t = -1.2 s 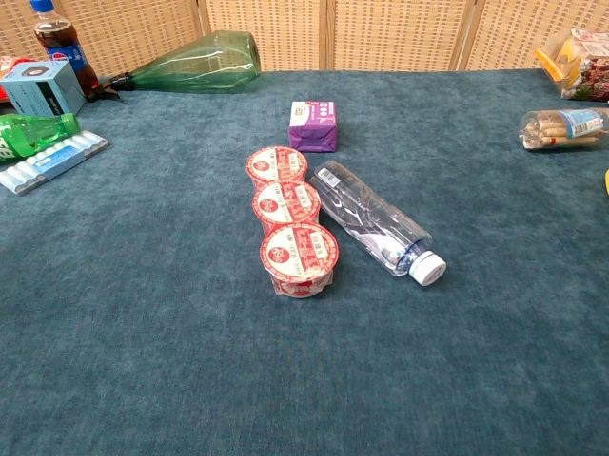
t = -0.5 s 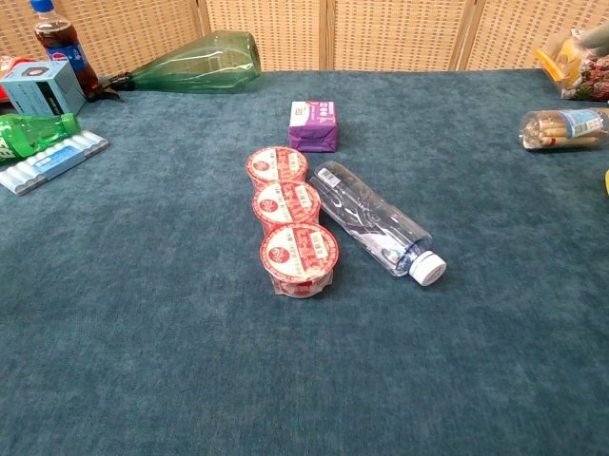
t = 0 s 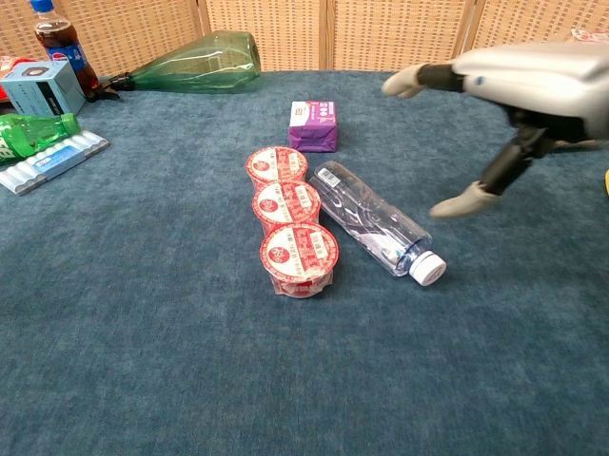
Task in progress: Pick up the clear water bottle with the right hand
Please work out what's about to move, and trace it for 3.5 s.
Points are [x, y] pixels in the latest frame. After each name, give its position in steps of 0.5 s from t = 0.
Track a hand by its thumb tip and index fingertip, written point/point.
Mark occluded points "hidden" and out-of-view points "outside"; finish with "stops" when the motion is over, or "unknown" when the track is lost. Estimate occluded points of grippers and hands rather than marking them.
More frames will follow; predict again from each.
clear water bottle with white cap: [373, 219] [373, 219] [374, 217] [377, 203] [380, 184] [387, 179] [414, 137] [439, 78]
five-fingered robot hand: [431, 213]/[383, 90] [371, 237]/[331, 125] [366, 246]/[332, 143] [381, 232]/[351, 138] [391, 212]/[362, 127] [389, 209]/[368, 138] [413, 173]/[408, 114] [432, 121]/[437, 55]

